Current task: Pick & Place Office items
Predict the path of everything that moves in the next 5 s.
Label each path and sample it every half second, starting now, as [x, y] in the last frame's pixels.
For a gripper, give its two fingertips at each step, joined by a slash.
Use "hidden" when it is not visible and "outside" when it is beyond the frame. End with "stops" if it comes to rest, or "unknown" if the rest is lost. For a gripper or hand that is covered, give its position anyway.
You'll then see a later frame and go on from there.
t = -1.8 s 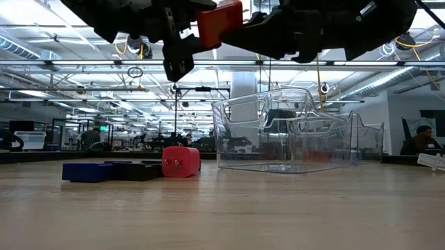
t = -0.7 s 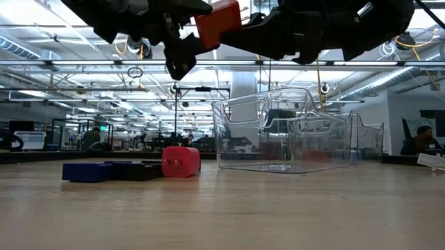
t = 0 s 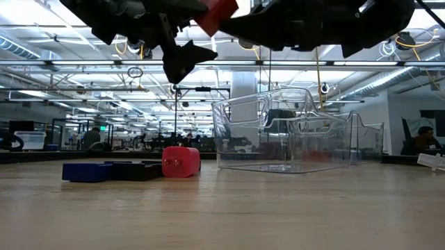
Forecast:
large red power adapter: [216, 12] [215, 12] [215, 14] [217, 16] [213, 15] [200, 24] [193, 36] [186, 47] [204, 70] [126, 146] [22, 162]
blue rectangular case: [179, 166] [179, 166] [179, 166] [179, 166] [179, 166] [179, 166] [179, 166] [179, 166] [179, 166] [196, 167] [230, 168]
robot's left gripper: [217, 57]/[207, 16] [224, 51]/[214, 10] [224, 51]/[216, 14] [224, 48]/[218, 22] [222, 36]/[215, 12] [203, 55]/[204, 47] [191, 59]/[193, 64] [189, 57]/[191, 64] [190, 56]/[192, 61] [191, 60]/[191, 61] [107, 119]/[106, 112]
robot's right gripper: [219, 17]/[217, 18] [217, 21]/[217, 21] [217, 21]/[217, 21] [217, 17]/[217, 17] [216, 22]/[216, 22] [221, 63]/[221, 63] [221, 70]/[222, 74] [214, 33]/[217, 60] [188, 27]/[189, 56] [188, 44]/[188, 51] [190, 39]/[188, 48]

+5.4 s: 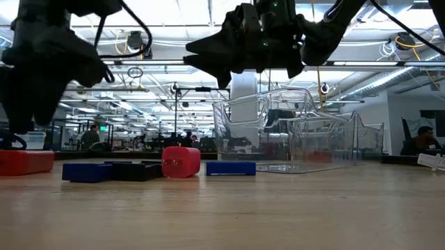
large red power adapter: [22, 162] [8, 155] [15, 155] [28, 156] [112, 106] [165, 88] [178, 66] [189, 52] [198, 50] [208, 48] [246, 59]
robot's left gripper: [17, 134]/[40, 127] outside/[6, 171] outside/[11, 180] [3, 176]/[13, 178] [110, 119]/[115, 119] [167, 106]/[170, 102] [183, 86]/[184, 80] [189, 73]/[189, 67] [189, 73]/[189, 66] [178, 39]/[177, 26] [160, 40]/[160, 30]
robot's right gripper: [189, 42]/[188, 54] [190, 43]/[188, 53] [190, 42]/[188, 53] [190, 46]/[188, 56] [197, 50]/[195, 60] [191, 49]/[189, 60] [188, 45]/[187, 62] [188, 43]/[187, 56] [189, 43]/[188, 51] [198, 46]/[197, 54] [252, 54]/[252, 59]

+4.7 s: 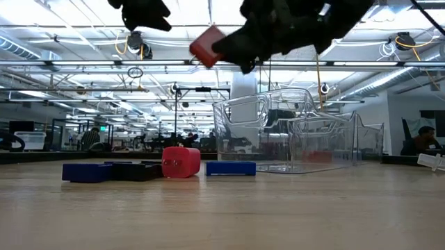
large red power adapter: [211, 47] [269, 67] [305, 91] [328, 118] [344, 141] [358, 156] stops
robot's left gripper: [171, 29]/[169, 16] [162, 47]/[162, 39] [168, 37]/[173, 32] [169, 45]/[174, 40] [169, 45]/[174, 40] [170, 43]/[175, 38] [170, 42]/[174, 37] [170, 42]/[174, 38] [180, 28]/[177, 10] [180, 121]/[166, 122] [195, 149]/[177, 145]
robot's right gripper: [215, 42]/[213, 49] [273, 65]/[275, 69] [310, 98]/[315, 99] [336, 122]/[342, 122] [341, 127]/[352, 126] [300, 84]/[306, 91] [288, 36]/[284, 45] [269, 22]/[265, 32] stops

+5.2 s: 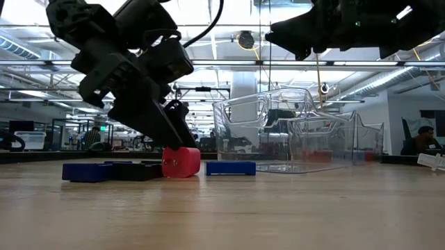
small red cube charger: [181, 162] [181, 162] [181, 151] [182, 140] [216, 63] [245, 4] [254, 14] [263, 25] [270, 24] [273, 27] [273, 28]
robot's left gripper: [197, 151]/[180, 147] [193, 156]/[176, 154] [189, 156]/[179, 155] [189, 135]/[179, 133] [205, 46]/[202, 31] [245, 20]/outside [258, 41]/[259, 23] [258, 40]/[259, 23] [264, 31]/[264, 13] [268, 38]/[270, 19] [267, 45]/[270, 13]
robot's right gripper: [269, 26]/[266, 36] [269, 26]/[266, 35] [269, 26]/[266, 35] [269, 26]/[266, 36] [270, 27]/[266, 34] [270, 28]/[266, 25] [271, 21]/[268, 18] [270, 29]/[267, 26] stops

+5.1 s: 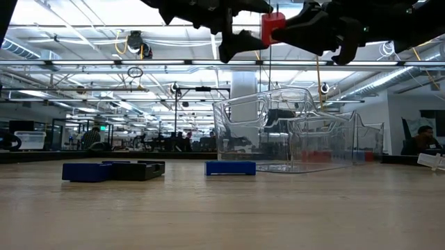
small red cube charger: [273, 28] [274, 33] [281, 47] [291, 66] [305, 83] [316, 98] [324, 110] [340, 125] [343, 128] [343, 128] [339, 146]
robot's left gripper: [267, 46]/[270, 12] [231, 41]/[232, 10] [190, 35]/[188, 13] [165, 59]/[164, 39] [163, 64]/[161, 45] [163, 64]/[161, 45] [163, 64]/[161, 45] [162, 66]/[163, 48] stops
robot's right gripper: [270, 30]/[267, 28] [269, 34]/[267, 32] [277, 49]/[277, 49] [290, 67]/[293, 70] [305, 88]/[309, 90] [317, 99]/[321, 100] [325, 113]/[331, 114] [346, 127]/[353, 128] stops

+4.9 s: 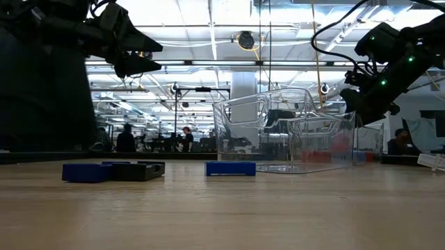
small red cube charger: [340, 144] [334, 154] stops
dark blue rectangular case: [87, 172] [87, 172] [87, 172] [87, 172] [87, 172] [81, 172] [51, 172] [33, 171] stops
robot's left gripper: [162, 66]/[163, 49] [162, 67]/[164, 45] [161, 70]/[165, 47] [160, 60]/[150, 28] [132, 76]/[118, 47] [99, 174]/[113, 164] [64, 179]/[93, 177] [22, 170]/[56, 174] [1, 175]/[62, 173] outside/[41, 195] outside/[34, 195]
robot's right gripper: [344, 127]/[353, 128] [343, 127]/[354, 128] [344, 127]/[354, 128] [342, 126]/[352, 127] [338, 122]/[348, 123] [333, 117]/[342, 118] [328, 111]/[338, 114] [326, 114]/[335, 117] [328, 118]/[337, 122] stops

